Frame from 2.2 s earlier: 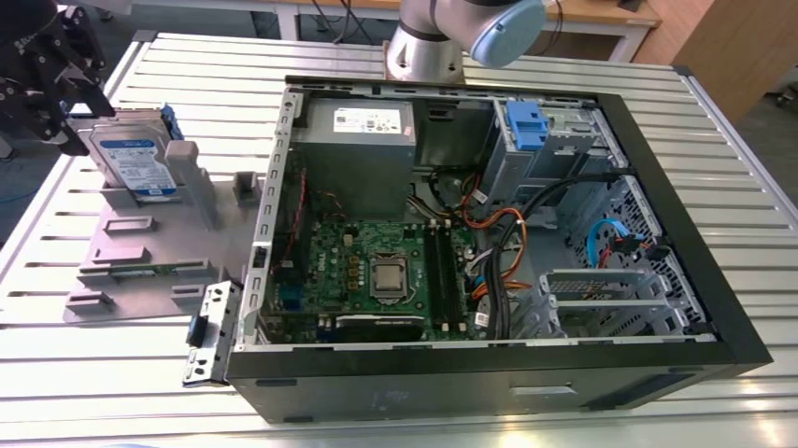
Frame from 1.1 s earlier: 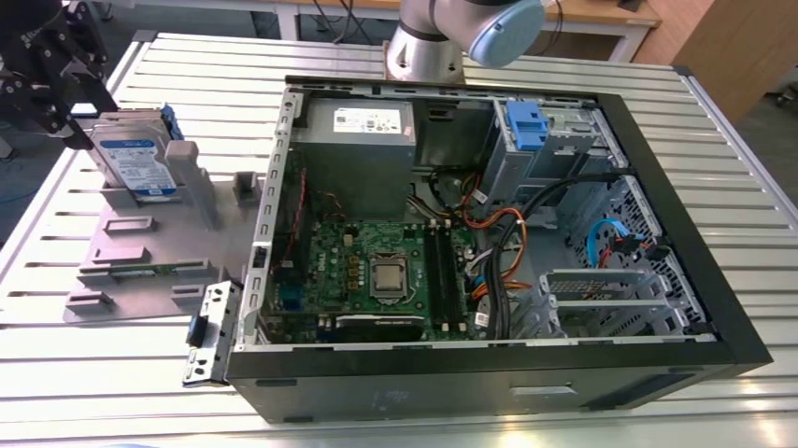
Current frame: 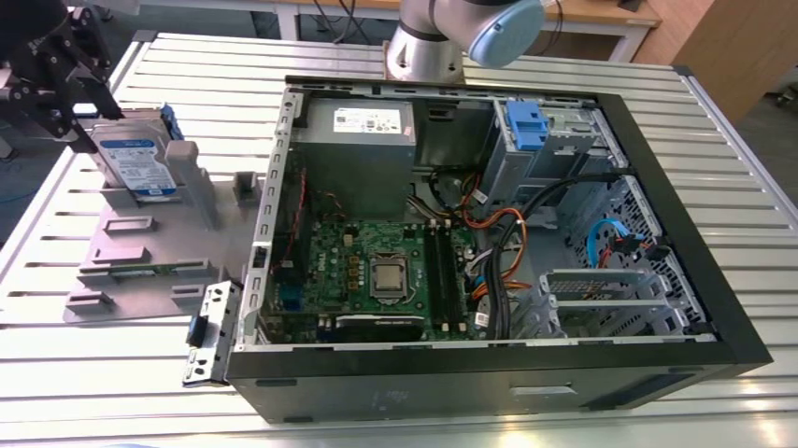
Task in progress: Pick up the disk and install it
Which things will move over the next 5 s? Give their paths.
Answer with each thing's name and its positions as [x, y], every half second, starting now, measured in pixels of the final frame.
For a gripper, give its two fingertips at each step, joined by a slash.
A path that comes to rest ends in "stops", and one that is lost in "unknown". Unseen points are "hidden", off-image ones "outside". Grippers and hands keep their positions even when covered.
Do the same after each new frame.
gripper: [115, 120]/[93, 155] [116, 121]/[94, 155] [116, 120]/[94, 155] [117, 119]/[95, 154] [118, 118]/[96, 152] [121, 112]/[100, 145] [121, 109]/[101, 142] [120, 107]/[99, 139] [121, 103]/[101, 134] [119, 100]/[99, 132] [114, 101]/[95, 132]

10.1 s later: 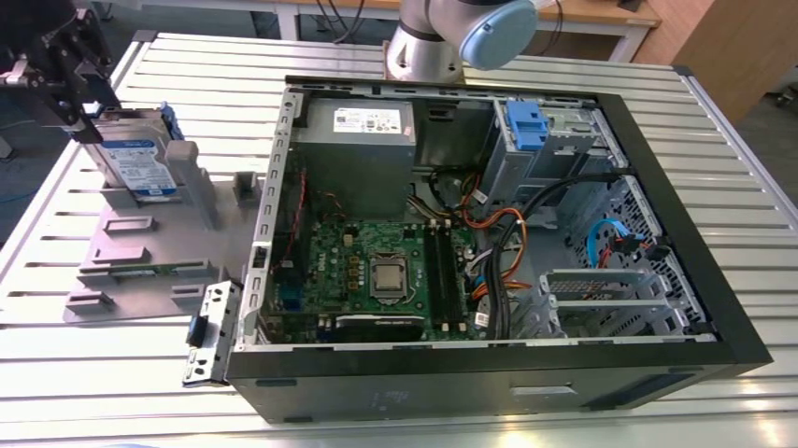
gripper: [116, 115]/[98, 146] [117, 117]/[99, 148] [119, 120]/[101, 151] [120, 123]/[103, 153] [125, 131]/[109, 161] [131, 142]/[116, 173] [131, 143]/[116, 173] [131, 142]/[115, 172] [127, 137]/[111, 167] stops

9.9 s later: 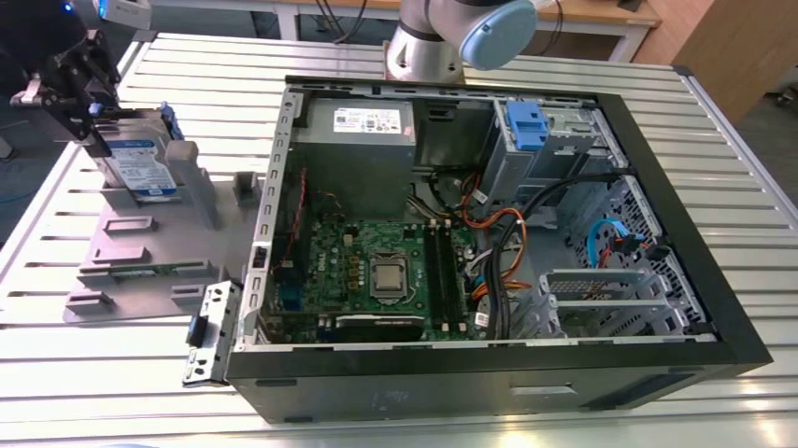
hard disk in blue caddy: [136, 156] [135, 156] [135, 156] [135, 157] [135, 156] [133, 153] [132, 150] [131, 148] [129, 145] stops
gripper: [123, 131]/[107, 160] [121, 139]/[112, 155] [121, 140]/[112, 155] [121, 140]/[113, 155] [120, 139]/[112, 154] [118, 136]/[110, 151] [116, 132]/[108, 147] [115, 130]/[106, 145] [113, 127]/[104, 142] stops

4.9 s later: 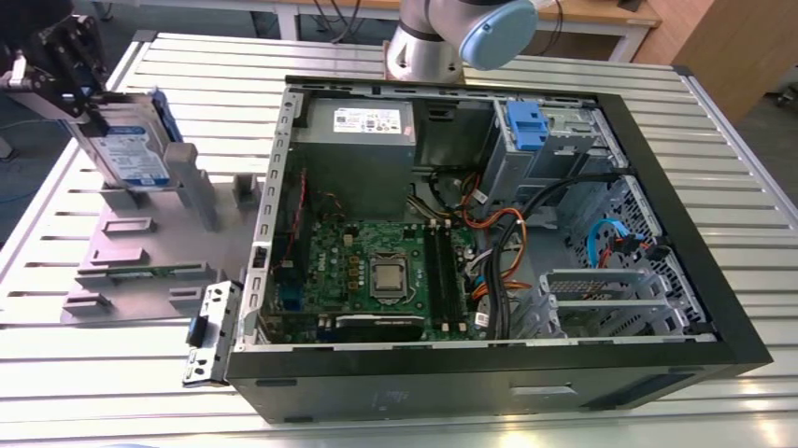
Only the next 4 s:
hard disk in blue caddy: [127, 142] [126, 139] [126, 136] [124, 134] [123, 132] stops
gripper: [111, 124]/[102, 139] [110, 122]/[101, 137] [108, 119]/[99, 134] [107, 117]/[97, 132] [105, 114]/[96, 129] stops

